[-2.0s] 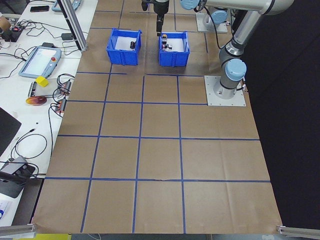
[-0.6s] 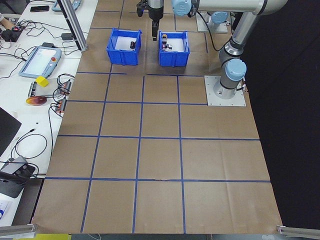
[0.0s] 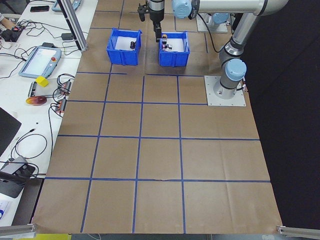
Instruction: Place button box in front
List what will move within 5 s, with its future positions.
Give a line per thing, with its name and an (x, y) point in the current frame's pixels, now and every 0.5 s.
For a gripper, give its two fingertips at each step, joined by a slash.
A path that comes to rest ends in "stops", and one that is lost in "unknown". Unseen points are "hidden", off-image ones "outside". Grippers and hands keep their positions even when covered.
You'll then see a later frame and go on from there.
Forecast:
blue bin with black part: (124, 47) (124, 47) (124, 47) (124, 47) (124, 47) (124, 47) (124, 45) (122, 40) (122, 26) (124, 12) (129, 8)
blue bin with colored buttons: (174, 49) (174, 49) (174, 49) (174, 49) (174, 49) (174, 49) (174, 49) (174, 49) (172, 48) (167, 46) (151, 44)
left gripper: outside outside (129, 13)/(141, 16) (129, 26)/(142, 27) (130, 38)/(143, 38) (132, 41)/(142, 42) (133, 42)/(140, 42) (134, 34)/(137, 35) (134, 19)/(137, 19) (134, 4)/(138, 5) outside
right gripper: (157, 37)/(158, 42) (162, 36)/(171, 41) (168, 36)/(182, 40) (173, 38)/(187, 40) (178, 40)/(192, 41) (180, 42)/(194, 42) (182, 44)/(195, 44) (182, 46)/(193, 46) (181, 45)/(188, 45) (178, 43)/(182, 44) (162, 41)/(166, 41)

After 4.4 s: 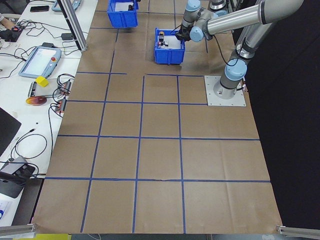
blue bin with black part: (123, 12) (128, 9) (134, 5) (136, 4) (137, 4) (144, 8) (152, 11) (158, 16) (160, 25) (162, 33) (163, 40)
blue bin with colored buttons: (170, 47) (153, 44) (137, 42) (129, 42) (125, 43) stops
left gripper: (134, 4)/(138, 5) outside outside outside outside outside outside (169, 9)/(172, 9) (171, 18)/(174, 18) (172, 28)/(176, 28) (173, 34)/(178, 34)
right gripper: (181, 43)/(184, 44) (165, 41)/(168, 42) (149, 39)/(152, 40) (139, 38)/(146, 39) (132, 38)/(143, 38) (148, 35)/(156, 37) (165, 32)/(168, 35) (178, 30)/(178, 34) (178, 32)/(178, 37) (178, 35)/(178, 39) (178, 37)/(178, 41)

